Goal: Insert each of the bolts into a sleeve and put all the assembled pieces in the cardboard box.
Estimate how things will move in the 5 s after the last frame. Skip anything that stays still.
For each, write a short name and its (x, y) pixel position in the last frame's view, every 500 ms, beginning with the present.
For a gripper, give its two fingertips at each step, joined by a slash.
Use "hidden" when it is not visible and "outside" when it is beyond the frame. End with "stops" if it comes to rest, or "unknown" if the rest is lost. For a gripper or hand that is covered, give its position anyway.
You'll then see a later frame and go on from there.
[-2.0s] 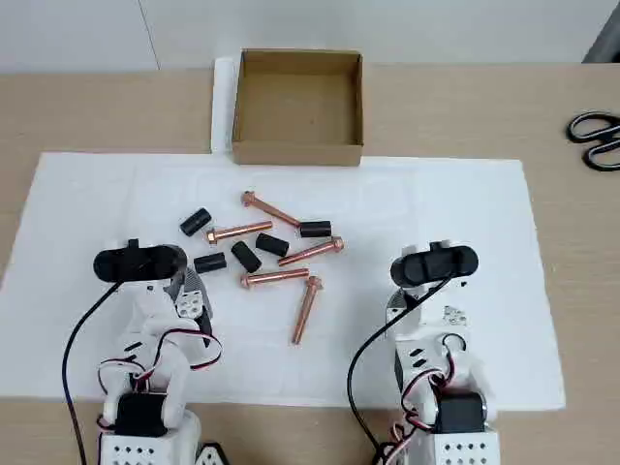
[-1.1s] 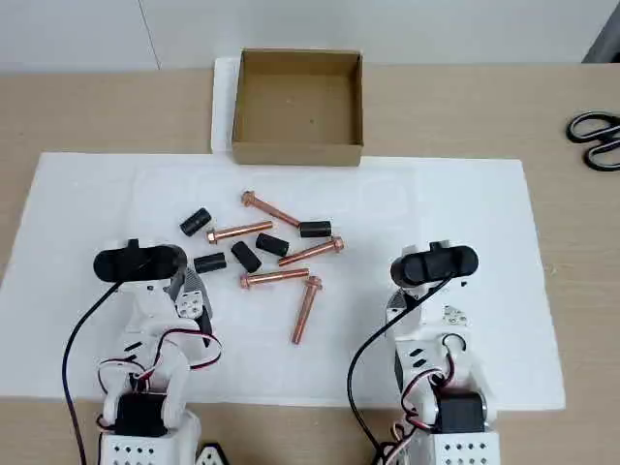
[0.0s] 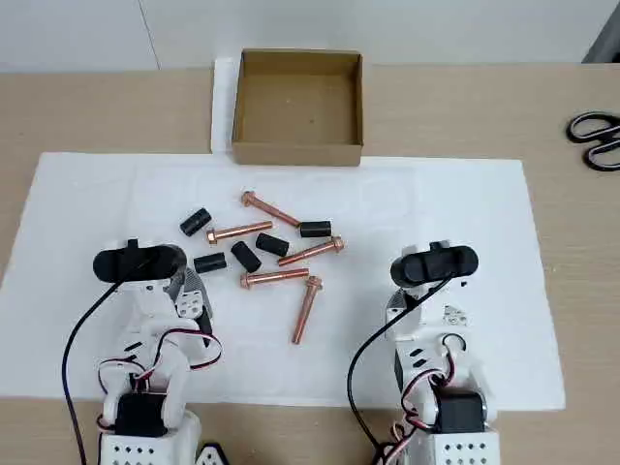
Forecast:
copper bolt: (312, 252) (312, 252) (312, 252) (312, 252) (312, 252) (312, 252) (312, 252) (312, 252) (312, 252) (313, 259) (315, 266)
black sleeve: (315, 229) (315, 229) (315, 229) (315, 229) (315, 229) (315, 229) (315, 229) (315, 229) (315, 229) (316, 243) (318, 252)
left gripper: (167, 256)/(175, 256) (167, 256)/(175, 256) (164, 267)/(172, 267) (156, 240)/(164, 240) (148, 216)/(157, 216) (141, 225)/(150, 225) (133, 236)/(141, 236) (124, 246)/(133, 246) (133, 257)/(142, 256) stops
right gripper: (407, 273)/(416, 271) (407, 273)/(416, 271) (399, 276)/(408, 274) (396, 284)/(405, 282) (393, 288)/(402, 285) (368, 264)/(378, 256) (338, 247)/(351, 234) (309, 231)/(324, 212) (308, 231)/(324, 213) (305, 242)/(320, 222) (299, 221)/(315, 201)

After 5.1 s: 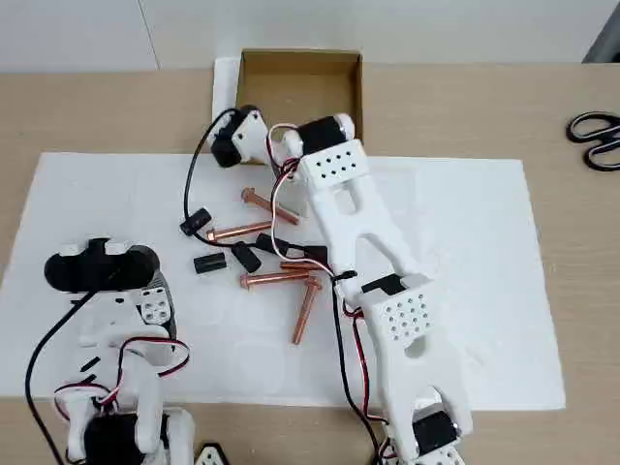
black sleeve: (272, 244) (272, 244) (272, 244) (272, 244) (272, 244) hidden hidden (316, 197) hidden hidden hidden
left gripper: (135, 259)/(143, 258) (136, 259)/(144, 258) (139, 264)/(148, 263) (140, 264)/(149, 263) (141, 265)/(150, 264) (141, 266)/(150, 265) (141, 266)/(150, 265) (146, 256)/(155, 257) (189, 229)/(205, 223) (244, 199)/(269, 182) (245, 207)/(269, 190)
right gripper: (297, 215)/(314, 196) (303, 227)/(320, 204) (294, 223)/(310, 201) (279, 237)/(297, 215) (265, 252)/(284, 228) (259, 258)/(279, 232) (262, 254)/(274, 235) (301, 213)/(315, 198) (342, 217)/(360, 207) (381, 235)/(403, 231) (373, 251)/(396, 244)

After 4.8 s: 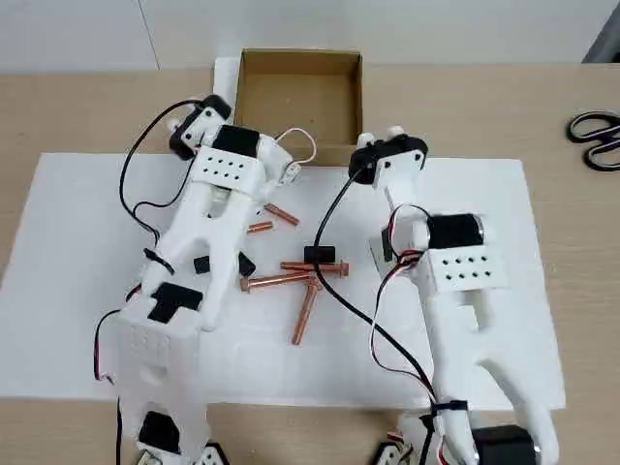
copper bolt: (268, 206) (268, 206) (267, 211) (248, 179) (260, 180) (280, 190) (300, 200) (302, 192) (303, 188) (307, 195) (320, 214)
black sleeve: hidden (374, 232) (374, 225) (351, 219) (342, 219) (336, 220) (329, 221) stops
left gripper: (244, 205)/(269, 189) (246, 208)/(268, 192) (251, 204)/(263, 196) (232, 170)/(246, 162) (243, 172)/(260, 166) (262, 183)/(283, 181) (280, 195)/(306, 195) (279, 184)/(306, 183) (279, 178)/(306, 175) (285, 185)/(313, 182) (301, 203)/(332, 204)
right gripper: (379, 257)/(401, 252) (365, 241)/(387, 232) (363, 232)/(386, 222) (338, 223)/(363, 212) (328, 223)/(352, 208) (321, 224)/(344, 206) (315, 226)/(336, 203) stops

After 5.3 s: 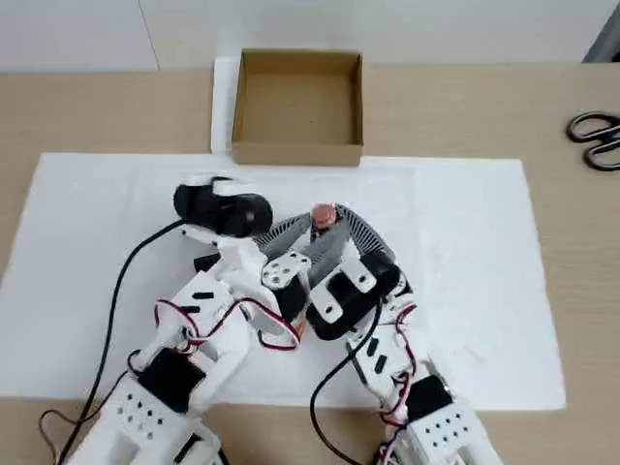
copper bolt: (327, 225) hidden hidden hidden hidden hidden (350, 112) stops
black sleeve: (330, 224) hidden hidden hidden hidden hidden (350, 105) stops
left gripper: (311, 214)/(344, 217) (230, 210)/(254, 212) (150, 206)/(164, 207) (85, 203)/(92, 202) (83, 203)/(90, 202) (81, 233)/(88, 231) (11, 285)/(19, 282) (8, 306)/(15, 302) (8, 306)/(15, 302) (8, 306)/(15, 302) (59, 275)/(68, 272)
right gripper: (317, 226)/(337, 203) (311, 185)/(332, 167) (306, 143)/(327, 131) (303, 111)/(325, 102) (312, 112)/(336, 103) (288, 126)/(329, 110) (236, 216)/(268, 192) (229, 270)/(256, 245) (229, 271)/(251, 249) (230, 271)/(247, 253) (227, 240)/(246, 224)

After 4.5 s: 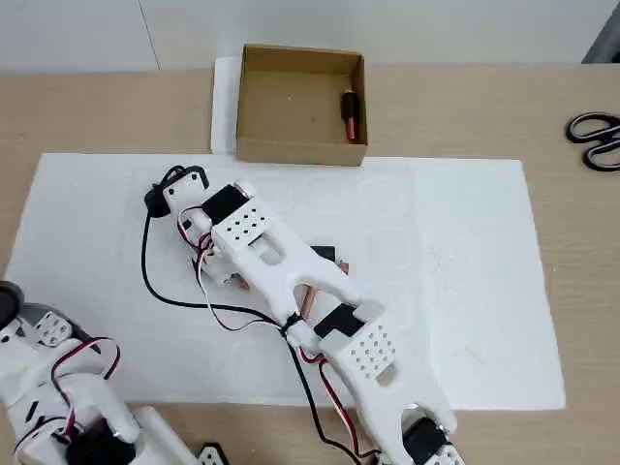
copper bolt: hidden hidden (238, 232) (238, 232) (238, 232) (238, 232) (238, 232) (238, 232) (239, 230) (240, 222) (248, 205)
black sleeve: hidden hidden hidden (247, 139) hidden (329, 225) (344, 260) (345, 263) (346, 265) (346, 265) (345, 255)
left gripper: (8, 306)/(15, 302) (59, 275)/(68, 272) (103, 244)/(114, 240) (129, 216)/(146, 206) (177, 224)/(212, 200) (190, 232)/(229, 201) (207, 251)/(225, 215) (210, 246)/(221, 221) (212, 238)/(218, 223) (214, 225)/(219, 211) (223, 202)/(234, 190)
right gripper: (230, 271)/(247, 253) (227, 240)/(246, 224) (227, 202)/(248, 188) (251, 156)/(276, 139) (306, 182)/(333, 163) (319, 232)/(343, 218) (332, 266)/(356, 252) (333, 270)/(357, 255) (334, 272)/(357, 258) (334, 272)/(357, 258) (332, 260)/(355, 246)

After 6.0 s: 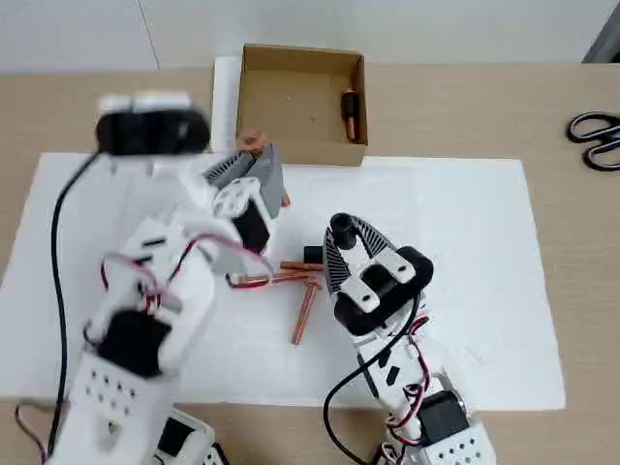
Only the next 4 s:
copper bolt: (268, 169) (283, 182) (297, 195) (308, 207) (316, 218) (322, 233) (350, 226) (357, 178) hidden
black sleeve: (343, 231) (337, 232) (332, 233) (328, 234) (325, 235) (325, 237) (351, 228) hidden hidden
left gripper: (244, 152)/(270, 144) (258, 167)/(287, 162) (272, 181)/(303, 179) (286, 193)/(317, 195) (298, 201)/(327, 209) (301, 200)/(339, 214) (215, 198)/(257, 203) (114, 221)/(153, 211) (33, 302)/(48, 289)
right gripper: (327, 231)/(350, 216) (323, 234)/(344, 216) (318, 237)/(338, 215) (314, 239)/(334, 215) (313, 239)/(335, 216) (313, 241)/(336, 218) (335, 226)/(359, 207) (342, 185)/(366, 171) (330, 116)/(353, 105)

